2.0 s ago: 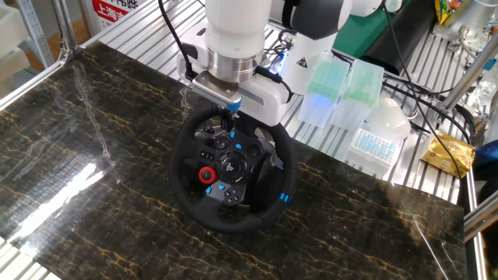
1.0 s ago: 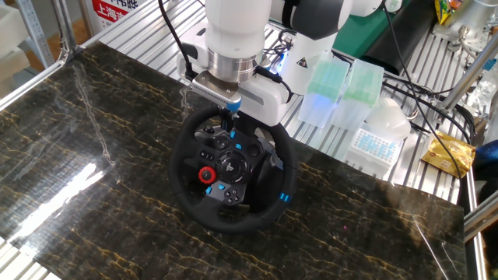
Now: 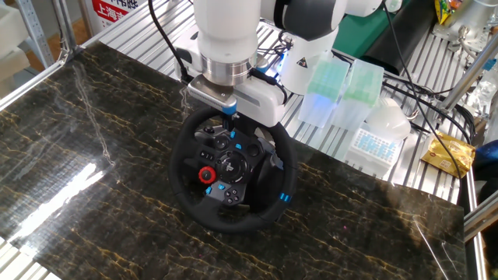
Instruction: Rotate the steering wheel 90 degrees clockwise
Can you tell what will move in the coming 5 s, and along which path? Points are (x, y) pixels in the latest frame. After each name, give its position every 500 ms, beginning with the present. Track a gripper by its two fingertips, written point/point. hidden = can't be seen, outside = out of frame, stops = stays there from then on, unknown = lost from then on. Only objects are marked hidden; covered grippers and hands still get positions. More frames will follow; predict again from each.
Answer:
gripper: (230, 128)/(230, 128) (229, 128)/(229, 128) (223, 131)/(223, 131) (214, 138)/(214, 138) (206, 146)/(206, 146) (206, 148)/(206, 148) (209, 147)/(209, 147) (211, 149)/(211, 149) (211, 150)/(211, 150) (210, 151)/(210, 151) (204, 161)/(204, 161)

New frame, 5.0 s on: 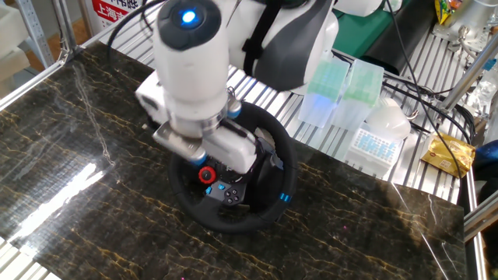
gripper: (207, 155)/(207, 155) (197, 175)/(197, 175) (190, 192)/(190, 192) (192, 186)/(192, 186) (191, 174)/(191, 174) (190, 172)/(190, 172) (194, 168)/(194, 168) (194, 165)/(194, 165) (196, 160)/(196, 160) (198, 156)/(198, 156) (201, 151)/(201, 151)

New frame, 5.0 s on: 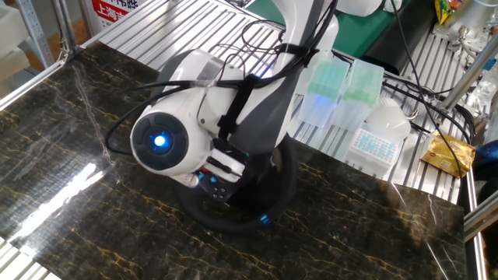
gripper: (202, 150)/(202, 150) (207, 144)/(207, 144) (214, 138)/(214, 138) (222, 134)/(222, 134) (228, 132)/(228, 132) (232, 130)/(232, 130) (235, 130)/(235, 130) (236, 130)/(236, 130) (237, 130)/(237, 130) (237, 130)/(237, 130) (233, 132)/(233, 132)

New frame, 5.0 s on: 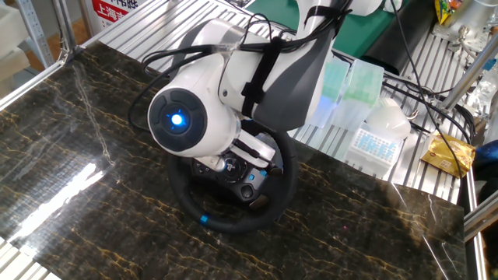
gripper: (233, 132)/(233, 132) (226, 136)/(226, 136) (217, 137)/(217, 137) (217, 138)/(217, 138) (217, 138)/(217, 138) (216, 139)/(216, 139) (216, 139)/(216, 139) (214, 143)/(214, 143) (218, 137)/(218, 137) stops

